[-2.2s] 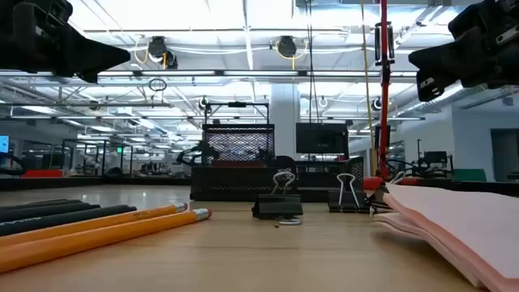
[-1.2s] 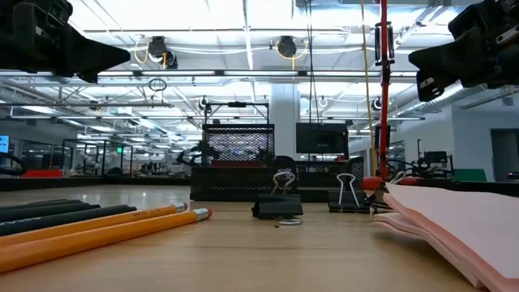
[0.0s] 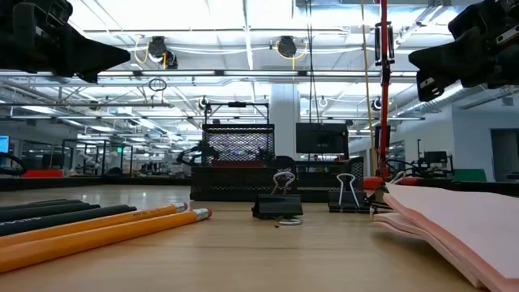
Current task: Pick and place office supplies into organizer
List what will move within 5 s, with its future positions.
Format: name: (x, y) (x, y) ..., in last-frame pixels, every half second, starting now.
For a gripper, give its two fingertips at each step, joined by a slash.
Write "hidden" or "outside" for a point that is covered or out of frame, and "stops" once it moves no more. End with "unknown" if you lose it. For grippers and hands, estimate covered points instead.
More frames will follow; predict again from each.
robot's left gripper: (130, 56)/(129, 55) (130, 56)/(129, 55) (130, 56)/(129, 55) (130, 56)/(129, 55) (130, 56)/(129, 55) (130, 56)/(129, 55) (129, 38)/(127, 34) (127, 38)/(125, 34) (129, 44)/(128, 42) (132, 44)/(130, 42) (129, 27)/(128, 25)
robot's right gripper: (411, 57)/(411, 57) (411, 57)/(411, 57) (411, 57)/(411, 57) (411, 56)/(411, 56) (411, 57)/(411, 57) (411, 57)/(411, 57) (411, 55)/(411, 55) (410, 57)/(410, 57) (421, 17)/(417, 20) outside outside

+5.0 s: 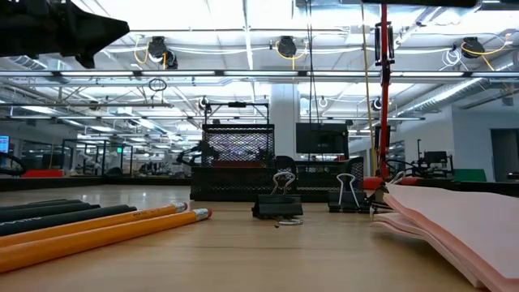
black binder clip: (383, 197) (383, 197) (383, 197) (383, 197) (383, 197) (383, 197) (370, 178) (296, 118) (252, 133) (237, 159) (238, 172)
robot's left gripper: (129, 27)/(128, 25) (131, 37)/(132, 36) stops
robot's right gripper: outside (369, 92)/(354, 81) (407, 141)/(381, 124) (406, 165)/(382, 145) (404, 181)/(379, 163) (391, 180)/(381, 171) (386, 174)/(386, 173) (301, 91)/(301, 91) (256, 119)/(256, 119) (243, 142)/(243, 142) (251, 155)/(252, 154)

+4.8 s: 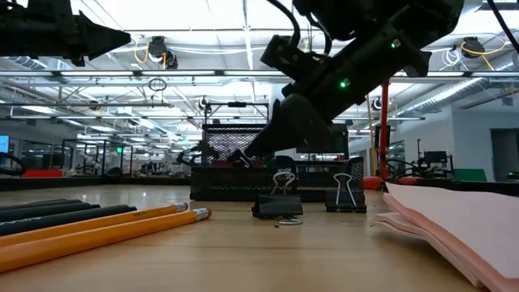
black binder clip: (239, 161) (235, 189) stops
black binder clip: (345, 198) (345, 198) (345, 198) (345, 198) (345, 197) (346, 197) (346, 197) (311, 154) (253, 100) (240, 143) (232, 168)
robot's left gripper: (131, 38)/(132, 37) (131, 38)/(132, 37) (131, 38)/(132, 37) (131, 39)/(132, 37) (132, 43)/(133, 42) (132, 43)/(133, 42) (132, 43)/(133, 42) (132, 43)/(133, 42) (133, 50)/(134, 49) stops
robot's right gripper: (250, 152)/(250, 152) (252, 153)/(255, 150) (290, 98)/(289, 105) (327, 165)/(324, 167) (344, 183)/(338, 185) (339, 174)/(332, 177) (342, 178)/(339, 179) (319, 156)/(319, 156) (243, 47)/(243, 47) (236, 141)/(236, 141) (244, 152)/(244, 151)

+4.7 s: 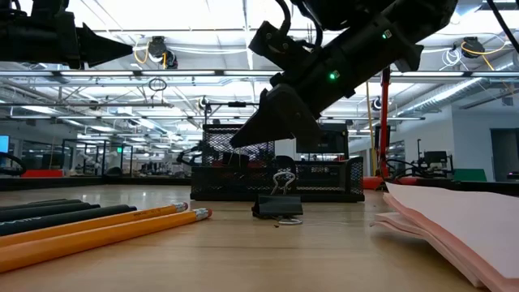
black binder clip: (235, 160) (230, 174) (226, 185) stops
black binder clip: (278, 203) (278, 203) (278, 203) (278, 203) (278, 203) (278, 204) (274, 204) (265, 201) (258, 198) (258, 198) (257, 193)
robot's right gripper: (236, 142)/(236, 142) (246, 155)/(247, 153) (248, 89)/(252, 87) (282, 142)/(267, 136) (295, 196)/(281, 187) (296, 194)/(285, 189) (282, 182)/(281, 182) (244, 94)/(244, 94) (262, 114)/(260, 116) (253, 147)/(248, 149) (254, 188)/(248, 184)

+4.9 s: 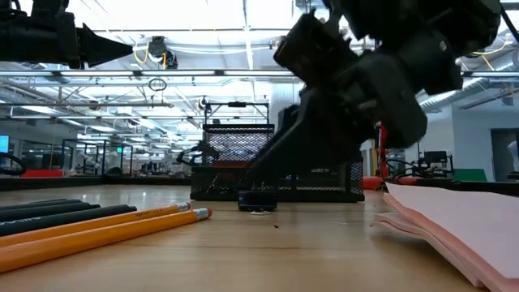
black binder clip: (258, 198) (254, 174) (250, 151) (247, 136) (249, 155) (250, 181) stops
robot's right gripper: (254, 178)/(248, 176) (256, 195)/(254, 193) (240, 124)/(240, 124) (243, 132)/(243, 132) (243, 140)/(243, 140) (244, 141)/(246, 139) (304, 81)/(302, 84) (396, 143)/(390, 145) (439, 202)/(433, 207) (455, 234)/(439, 226) (452, 255)/(445, 250)

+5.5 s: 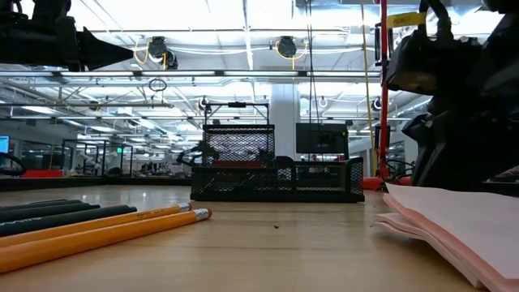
yellow eraser: hidden hidden (348, 201) (352, 203) (360, 205) (362, 205) (362, 205) (362, 205) (359, 202) (324, 163) (279, 111)
robot's right gripper: (421, 241)/(418, 239) (335, 198)/(335, 197) (329, 200)/(328, 200) (341, 207)/(336, 203) (336, 194)/(327, 193) (357, 193)/(337, 184) (374, 206)/(355, 197) (388, 222)/(370, 219) (371, 215)/(367, 213) (330, 159)/(326, 160) (252, 94)/(251, 95)

